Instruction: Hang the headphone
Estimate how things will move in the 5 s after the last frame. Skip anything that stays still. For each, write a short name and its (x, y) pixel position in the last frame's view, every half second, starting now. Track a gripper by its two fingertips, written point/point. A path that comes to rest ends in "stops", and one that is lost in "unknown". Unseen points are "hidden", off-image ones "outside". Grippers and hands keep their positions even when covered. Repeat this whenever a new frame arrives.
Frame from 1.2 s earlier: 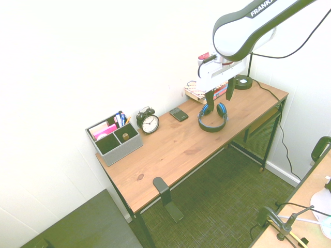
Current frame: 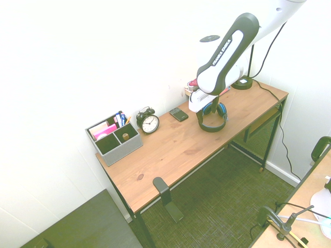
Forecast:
black and blue headphones: (213, 117) (213, 117) (213, 117) (213, 117) (215, 108) (217, 122) (214, 161) hidden hidden (181, 214) (172, 215)
robot gripper: (201, 124)/(214, 113) (201, 126)/(211, 119) (202, 128)/(207, 124) (202, 128)/(205, 126) (202, 117)/(205, 114) (201, 131)/(205, 129) (195, 172)/(199, 169) (178, 205)/(182, 203) (165, 222)/(168, 219) (162, 219)/(170, 214) (158, 216)/(173, 205)

